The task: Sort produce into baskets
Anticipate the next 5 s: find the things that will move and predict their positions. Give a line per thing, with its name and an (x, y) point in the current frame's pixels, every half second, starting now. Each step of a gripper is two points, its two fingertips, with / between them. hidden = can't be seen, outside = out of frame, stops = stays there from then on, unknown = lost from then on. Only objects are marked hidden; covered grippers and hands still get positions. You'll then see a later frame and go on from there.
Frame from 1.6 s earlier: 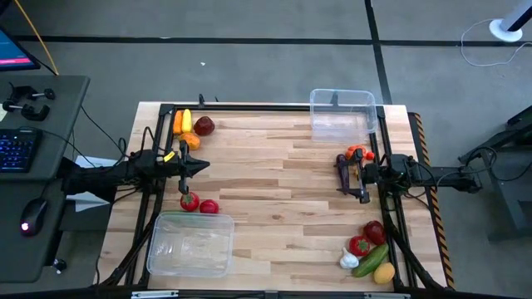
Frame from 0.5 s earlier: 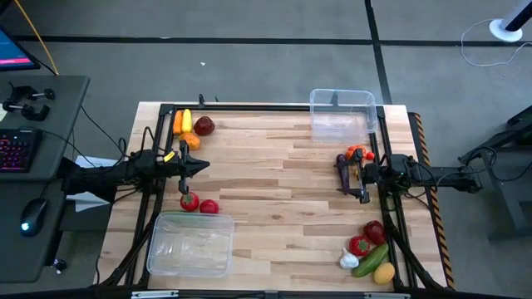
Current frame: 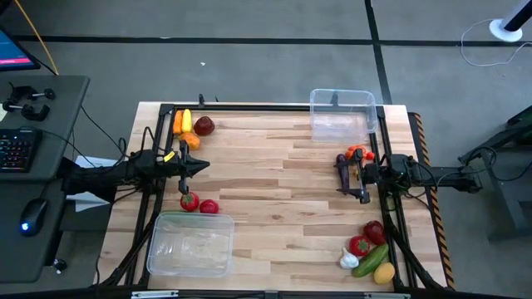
robot's left gripper: (210, 164)/(210, 164) (210, 164)/(210, 165) (210, 164)/(210, 164) (210, 164)/(210, 164) (210, 164)/(210, 164) (210, 164)/(210, 164) (210, 164)/(210, 164) (197, 148)/(197, 148) (222, 117)/(222, 117) (211, 135)/(215, 138) (186, 143)/(194, 156)

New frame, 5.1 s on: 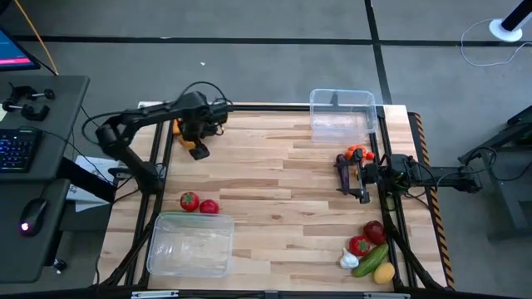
orange fruit: (190, 141) (190, 141) (190, 141) (189, 141) (187, 142) (197, 139) (225, 129) (252, 119) (281, 114) (311, 110) (333, 108)
robot's left gripper: (185, 139)/(192, 154) (189, 128)/(190, 144) (189, 131)/(189, 147) (191, 128)/(189, 144) (190, 130)/(190, 145) (181, 140)/(180, 155) (185, 133)/(186, 144) (241, 114)/(247, 124) (314, 101)/(320, 112) (332, 101)/(339, 113) (335, 101)/(341, 116)

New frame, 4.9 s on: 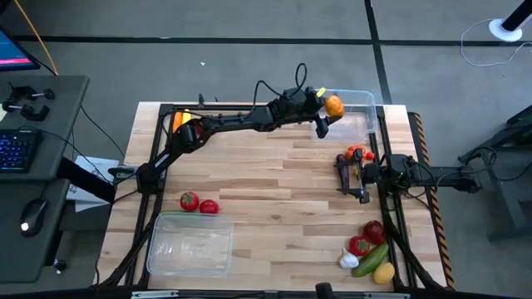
orange fruit: (334, 106) (328, 112) (322, 119) stops
robot's left gripper: (336, 102)/(341, 116) (331, 95)/(339, 113) (315, 125)/(317, 141) (264, 157)/(275, 175) (193, 108)/(210, 117) (195, 113)/(206, 127) (192, 113)/(201, 129) (193, 119)/(204, 134) (196, 122)/(201, 141) (197, 119)/(202, 136) (201, 122)/(206, 139)

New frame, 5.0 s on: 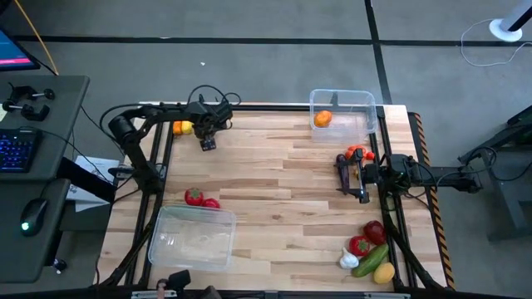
dark red apple: hidden hidden hidden (212, 197) (212, 234) (209, 238) (208, 234) stops
robot's left gripper: (201, 122)/(206, 139) (199, 131)/(204, 144) (224, 137)/(231, 147) (200, 217)/(200, 231) (199, 230)/(201, 251) (220, 210)/(218, 227) (239, 118)/(246, 133) (203, 121)/(219, 124) (203, 102)/(219, 109) (177, 121)/(197, 123) (179, 124)/(199, 125)
robot's right gripper: (336, 189)/(333, 167) (336, 189)/(333, 167) (336, 189)/(333, 167) (336, 189)/(333, 167) (336, 189)/(333, 167) (336, 189)/(333, 167) (336, 189)/(333, 167) (350, 174)/(344, 153) (357, 136)/(350, 128) (302, 114)/(307, 106) (291, 98)/(300, 88)

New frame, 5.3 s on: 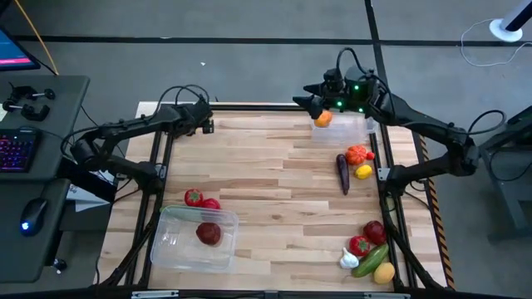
yellow corn cob: hidden hidden hidden hidden hidden (240, 123) (273, 134) (275, 136) (253, 173) (217, 230) (199, 248)
robot's left gripper: (183, 127)/(202, 126) (182, 124)/(199, 123) (185, 125)/(200, 122) (188, 126)/(197, 124) (196, 127)/(201, 126) (238, 134)/(243, 135) (272, 144)/(275, 149) (265, 140)/(267, 147) (241, 165)/(242, 173) (204, 233)/(205, 239) (181, 243)/(181, 255)
robot's right gripper: (293, 98)/(303, 89) (293, 97)/(303, 89) (293, 97)/(303, 90) (292, 98)/(302, 90) (302, 100)/(308, 90) (326, 102)/(331, 89) (325, 101)/(330, 90) (325, 98)/(331, 88) (324, 107)/(330, 96) (325, 123)/(331, 113) (324, 129)/(326, 120)

